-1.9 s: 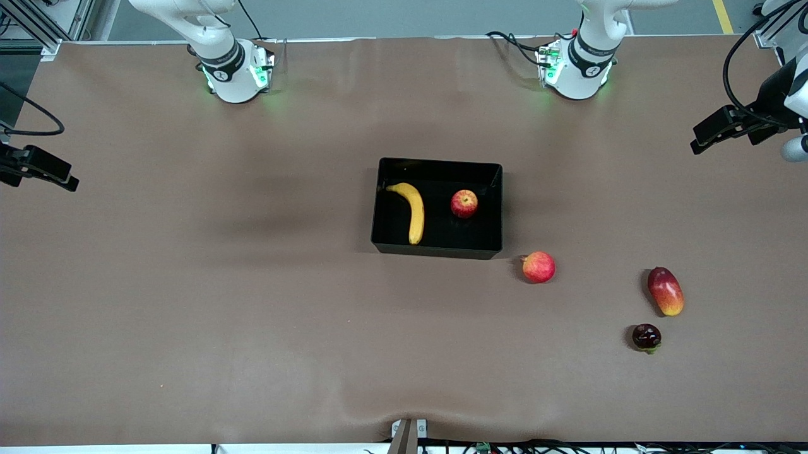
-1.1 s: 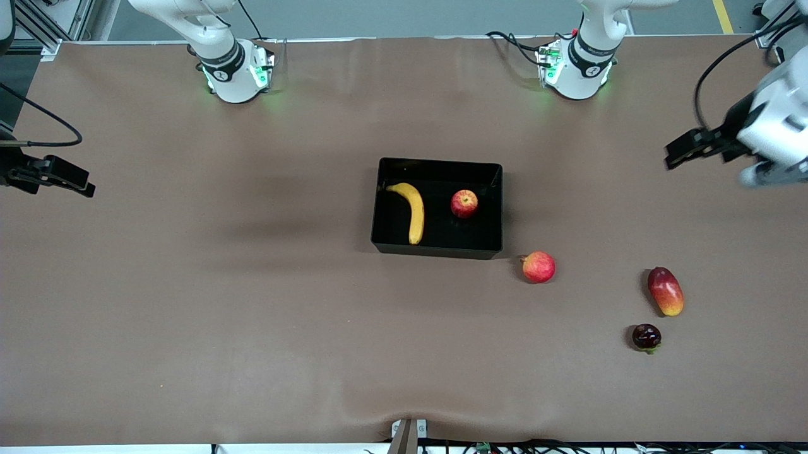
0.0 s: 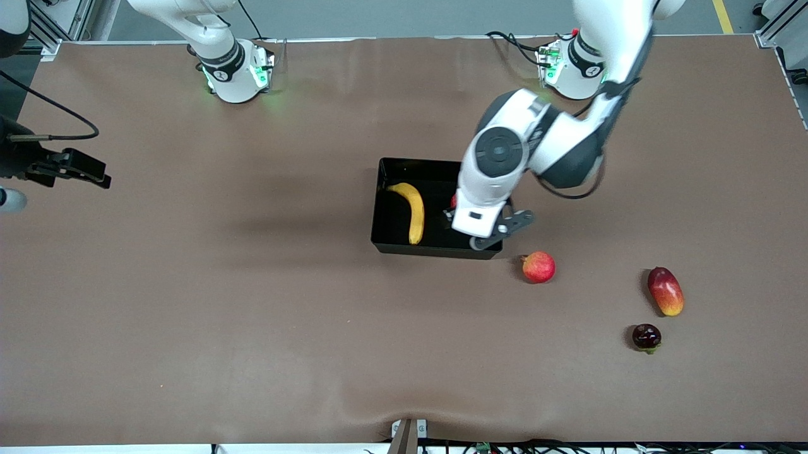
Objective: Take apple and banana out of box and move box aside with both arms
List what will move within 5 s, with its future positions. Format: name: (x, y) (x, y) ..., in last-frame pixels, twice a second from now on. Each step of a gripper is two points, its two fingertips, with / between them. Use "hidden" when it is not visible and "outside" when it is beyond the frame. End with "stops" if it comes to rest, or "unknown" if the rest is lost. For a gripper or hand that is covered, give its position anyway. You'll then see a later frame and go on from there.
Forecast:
red apple: (465, 203) hidden hidden hidden (518, 241) (570, 266) (611, 290) (603, 313) (594, 326) stops
robot's left gripper: (454, 222)/(488, 204) (448, 217)/(478, 201) (448, 214)/(476, 198) (445, 219)/(468, 207) (506, 247)/(534, 232) (576, 266)/(605, 253) (597, 297)/(624, 286) (590, 318)/(615, 307) (578, 331)/(604, 322) (573, 334)/(605, 323) (563, 308)/(601, 296)
robot's right gripper: (56, 182)/(107, 184) (45, 181)/(97, 183) (43, 155)/(94, 158) (33, 155)/(84, 158) (39, 170)/(91, 173) (70, 192)/(120, 193) (114, 220)/(160, 218) (127, 229)/(171, 227) (119, 235)/(162, 234) stops

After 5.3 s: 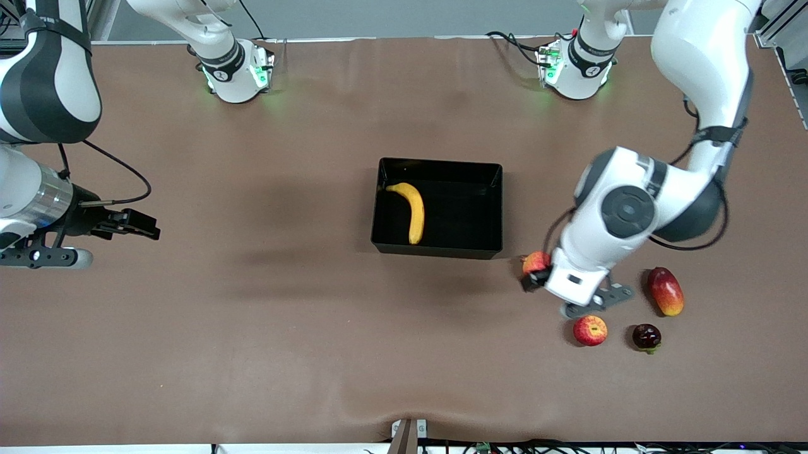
yellow banana: (412, 209) (412, 209) (412, 209) (412, 209) (409, 213) (416, 219) (438, 219) (535, 235) (604, 245) (615, 252) (611, 256)
robot's left gripper: (532, 288)/(570, 276) (442, 242)/(479, 230) (415, 223)/(450, 213) (396, 222)/(428, 216) (398, 223)/(420, 220) (409, 227)/(423, 225) (433, 224)/(449, 221) (536, 250)/(554, 246) (633, 255)/(649, 251) (605, 259)/(619, 257) (614, 271)/(638, 268)
robot's right gripper: (113, 235)/(156, 235) (112, 235)/(156, 235) (119, 245)/(162, 245) (148, 252)/(190, 250) (132, 254)/(174, 254) (132, 260)/(173, 260) (131, 276)/(172, 277) (136, 280)/(176, 282) (156, 281)/(195, 281) (216, 277)/(254, 272) (306, 264)/(340, 251)

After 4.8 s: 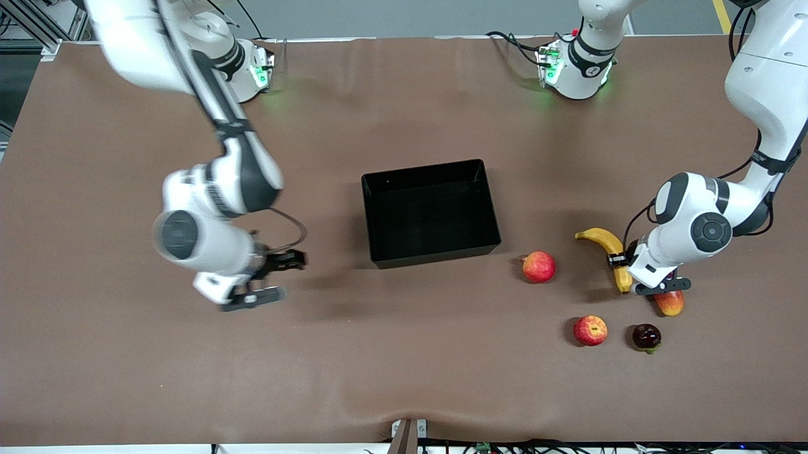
black box: (431, 213) (431, 213) (431, 213) (431, 213) (421, 215) (364, 225) (264, 243) (194, 255) (189, 257) (183, 259) (182, 260)
robot's left gripper: (613, 264)/(627, 262) (635, 286)/(673, 280) (700, 263)/(751, 251) (747, 203)/(802, 196) (746, 149)/(807, 140) (747, 130)/(804, 121) (723, 132)/(781, 125) (735, 131)/(792, 123) (734, 131)/(791, 123) stops
robot's right gripper: (265, 274)/(301, 265) (340, 247)/(372, 231) (357, 240)/(387, 224) (354, 238)/(381, 226) (368, 231)/(371, 230) (304, 248)/(306, 248) (188, 261)/(190, 261) (123, 258)/(124, 258) (115, 259)/(121, 260) (89, 270)/(119, 271) (93, 247)/(133, 249)

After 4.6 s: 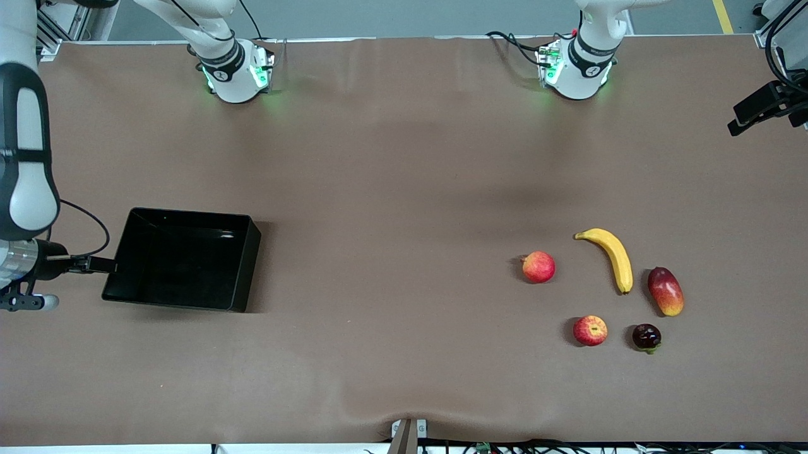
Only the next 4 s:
robot's right gripper: (86, 268)/(120, 269) (86, 234)/(128, 237) (52, 177)/(97, 182) (39, 159)/(87, 164) (36, 157)/(86, 162) (38, 158)/(89, 163) (52, 159)/(103, 162) (52, 159)/(102, 162) unknown

